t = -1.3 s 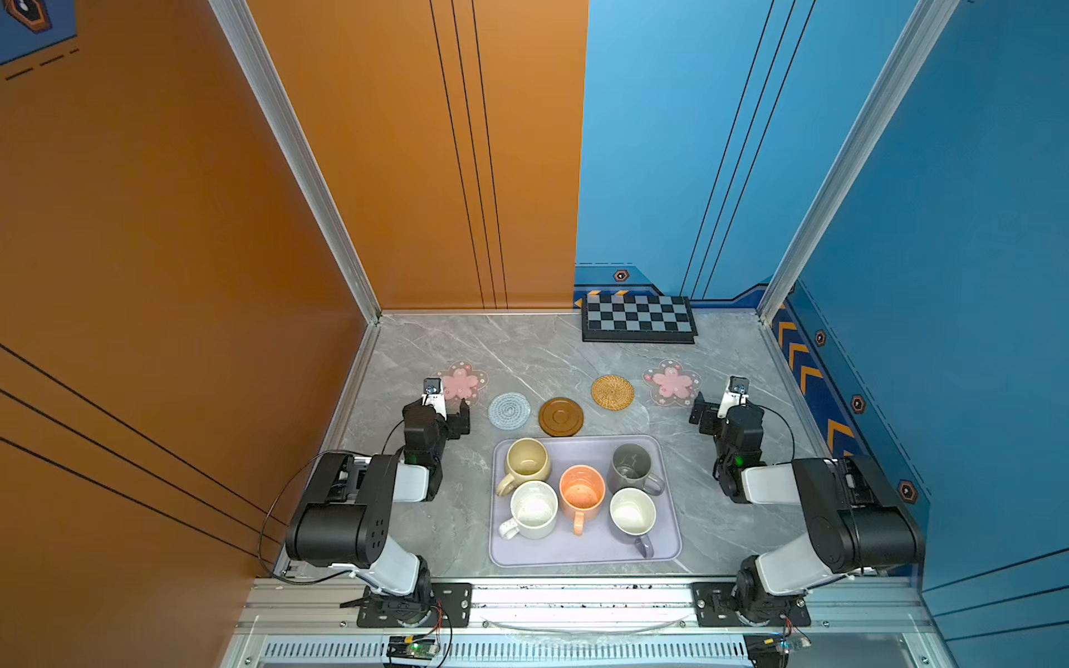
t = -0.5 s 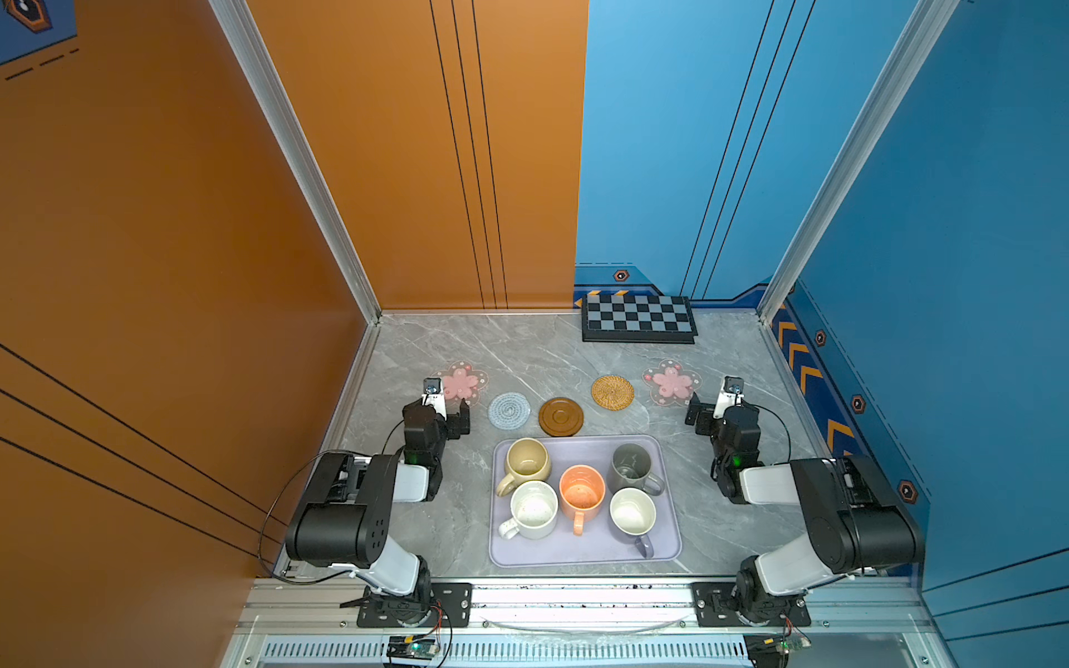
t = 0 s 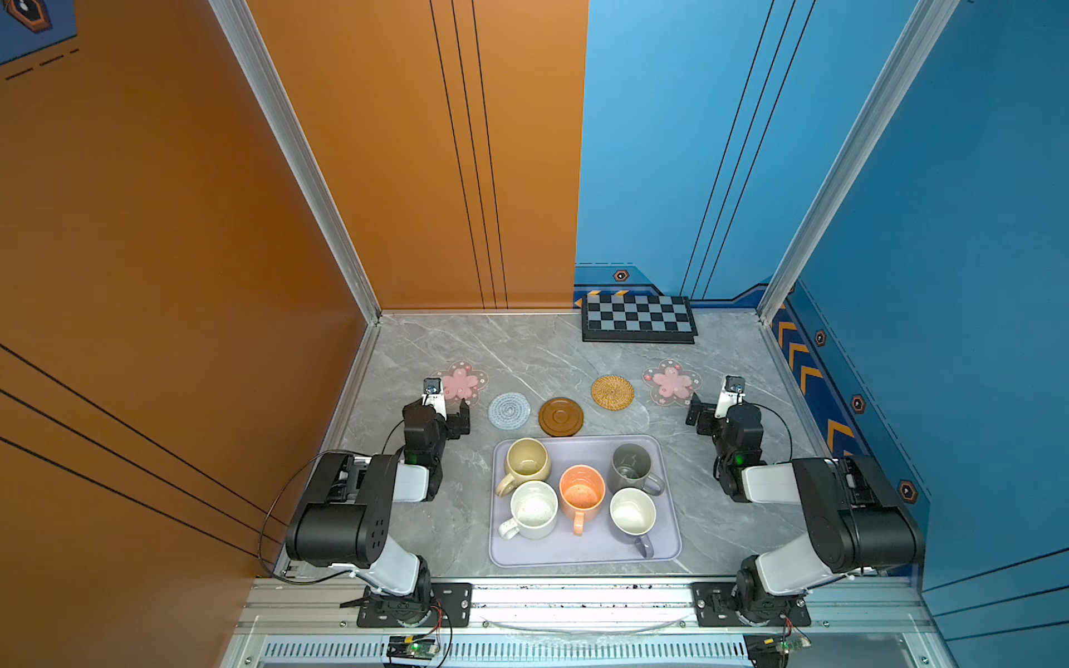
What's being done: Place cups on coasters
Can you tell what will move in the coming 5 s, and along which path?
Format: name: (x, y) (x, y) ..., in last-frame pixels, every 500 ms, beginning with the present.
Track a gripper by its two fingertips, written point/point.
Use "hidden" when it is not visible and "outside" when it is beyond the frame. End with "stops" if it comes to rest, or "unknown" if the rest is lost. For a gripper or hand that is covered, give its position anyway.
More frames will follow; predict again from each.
robot's left gripper: (424, 401)/(464, 401) (419, 397)/(459, 396) (403, 364)/(448, 358) (418, 341)/(465, 340) (432, 352)/(475, 353) (417, 360)/(458, 346) (421, 355)/(457, 338) (423, 394)/(456, 379) (434, 405)/(464, 391) (424, 403)/(451, 387) (462, 398)/(484, 391)
robot's right gripper: (695, 396)/(736, 400) (694, 395)/(736, 400) (707, 374)/(753, 380) (697, 349)/(746, 350) (682, 357)/(731, 354) (662, 372)/(707, 366) (654, 364)/(699, 358) (649, 361)/(693, 357) (640, 358)/(682, 356) (644, 359)/(685, 359) (645, 367)/(682, 367)

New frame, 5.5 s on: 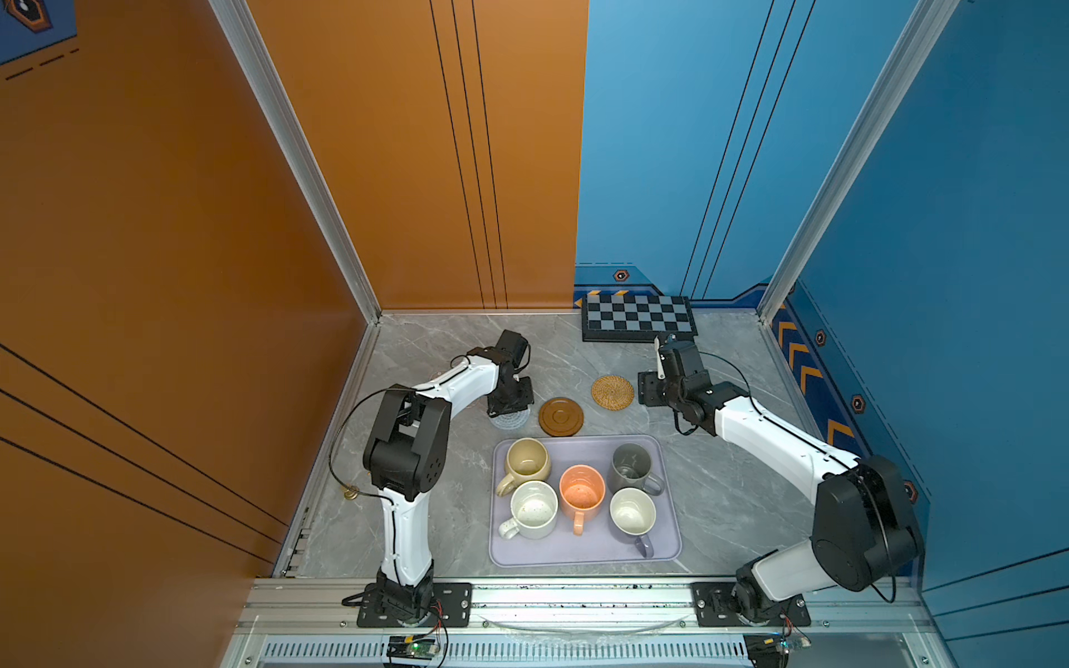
pale blue round coaster: (509, 411) (510, 393) (508, 372) (503, 354) stops
robot's left gripper: (518, 409)/(524, 407) (522, 399)/(524, 399) (519, 367)/(521, 366) (510, 348)/(513, 347) (510, 348)/(514, 346) (510, 347)/(514, 345) (475, 372)/(481, 370) (436, 394)/(443, 390) (419, 394)/(426, 390) stops
robot's right gripper: (639, 382)/(668, 381) (635, 388)/(667, 385) (639, 390)/(672, 388) (637, 391)/(670, 389) (627, 396)/(658, 393) stops

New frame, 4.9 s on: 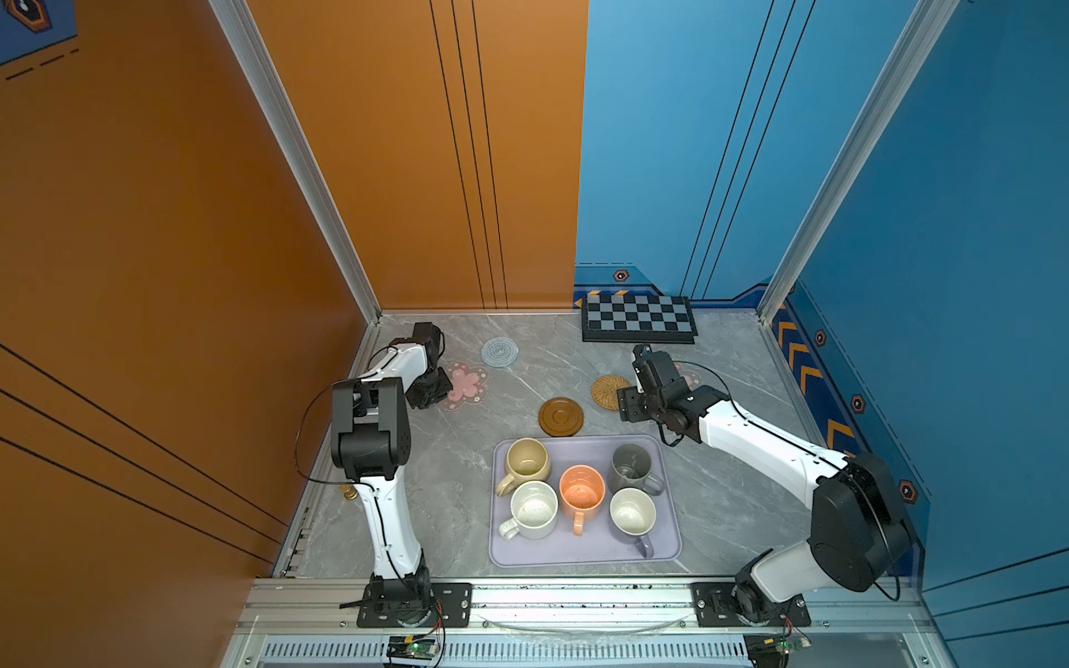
dark brown round coaster: (561, 416) (561, 416) (561, 416) (561, 416) (558, 412) (556, 393) (558, 372) (561, 359) stops
robot's left gripper: (427, 406)/(436, 401) (430, 375)/(440, 371) (457, 377)/(466, 373) (459, 377)/(468, 372) (457, 377)/(466, 372) (456, 377)/(466, 372) (466, 382)/(475, 378) (469, 385)/(477, 381) (478, 386)/(486, 382) (494, 384)/(504, 380) (542, 367)/(551, 364)
robot's right gripper: (620, 400)/(652, 395) (610, 405)/(637, 399) (576, 406)/(587, 402) (560, 425)/(568, 421) (552, 411)/(560, 408) (551, 387)/(559, 385) (555, 363)/(563, 362) (552, 352)/(561, 353) (548, 354)/(558, 355) (596, 349)/(610, 348) (620, 376)/(633, 376)

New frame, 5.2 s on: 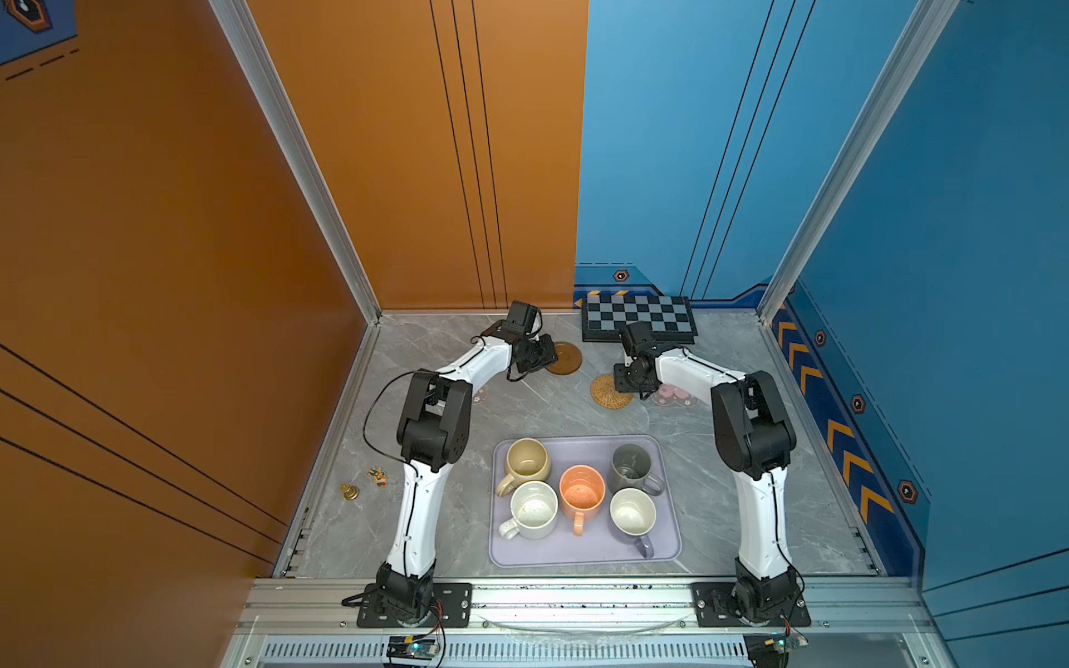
tan woven coaster: (611, 391) (608, 391) (595, 397) (589, 401) (581, 403) (572, 404) (568, 404) (567, 403) (565, 404) (547, 402) (530, 401)
robot's left gripper: (551, 361)/(559, 357) (564, 352)/(571, 349) (563, 360)/(570, 356) (560, 352)/(566, 347) (553, 343)/(559, 338) (553, 345)/(559, 340) (516, 332)/(524, 327) (505, 369)/(513, 364) (512, 389)/(521, 386) (516, 400)/(525, 397) (508, 411)/(516, 407)
robot's right gripper: (620, 385)/(633, 384) (618, 383)/(631, 383) (604, 390)/(617, 389) (597, 393)/(609, 393) (593, 394)/(606, 395) (577, 393)/(589, 394) (578, 394)/(593, 395) (575, 399)/(590, 400) (576, 407)/(591, 407) (555, 404)/(569, 405) (538, 398)/(551, 400)

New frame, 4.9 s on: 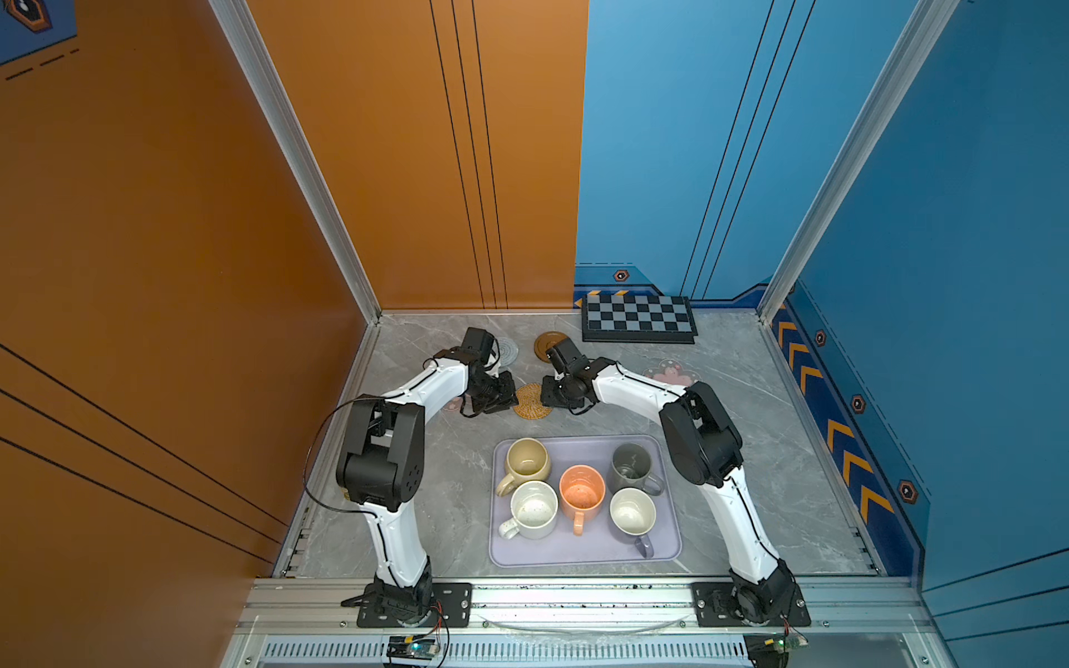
robot's left gripper: (511, 406)/(519, 403) (505, 419)/(513, 415) (508, 409)/(516, 405) (507, 402)/(514, 398) (503, 400)/(511, 396) (504, 387)/(512, 382) (499, 392)/(507, 388) (489, 378)/(498, 373) stops
robot's right gripper: (541, 399)/(555, 401) (536, 398)/(549, 400) (535, 398)/(549, 401) (530, 393)/(544, 396) (526, 388)/(542, 392) (529, 383)/(548, 388) (551, 388)/(571, 393) (626, 361)/(649, 368) (687, 359)/(712, 369) (690, 375)/(714, 386) (685, 373)/(708, 384)

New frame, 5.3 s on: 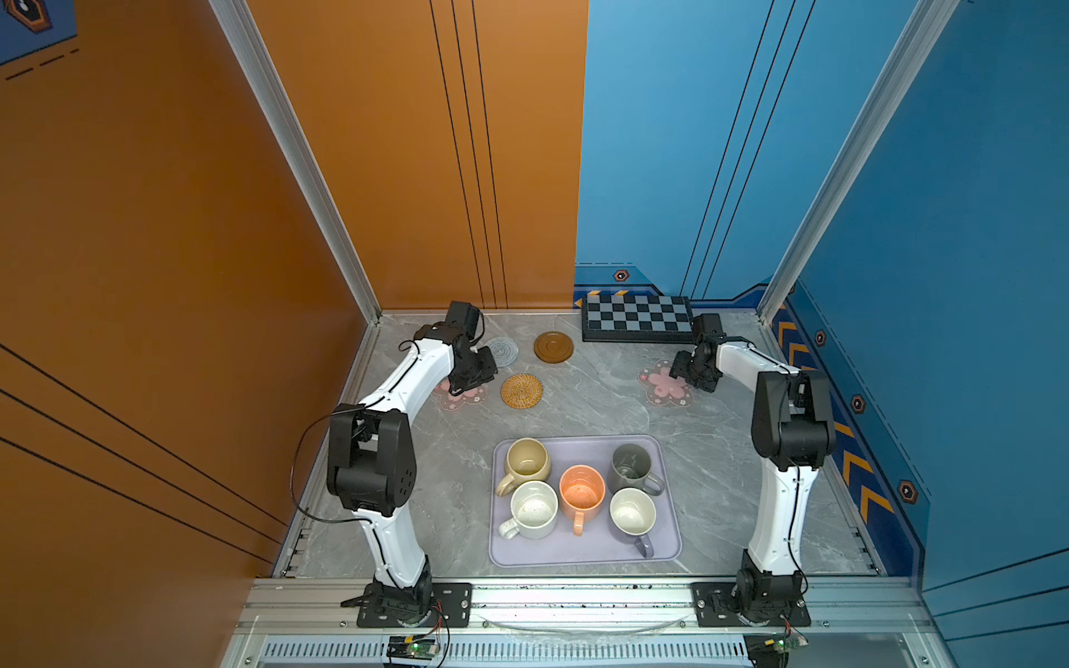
pink flower coaster: (666, 384) (641, 382) (629, 382) (623, 382) (621, 382) (621, 382) (621, 382) (616, 385) (605, 389) (596, 394) (595, 394)
robot's right gripper: (674, 374)/(697, 384) (650, 379)/(674, 385) (631, 380)/(655, 384) (618, 385)/(642, 384) (606, 387)/(630, 386) (632, 358)/(656, 360) (627, 368)/(650, 369) (615, 372)/(638, 371) (604, 375)/(626, 374) (594, 376)/(616, 375) (616, 372)/(640, 373)

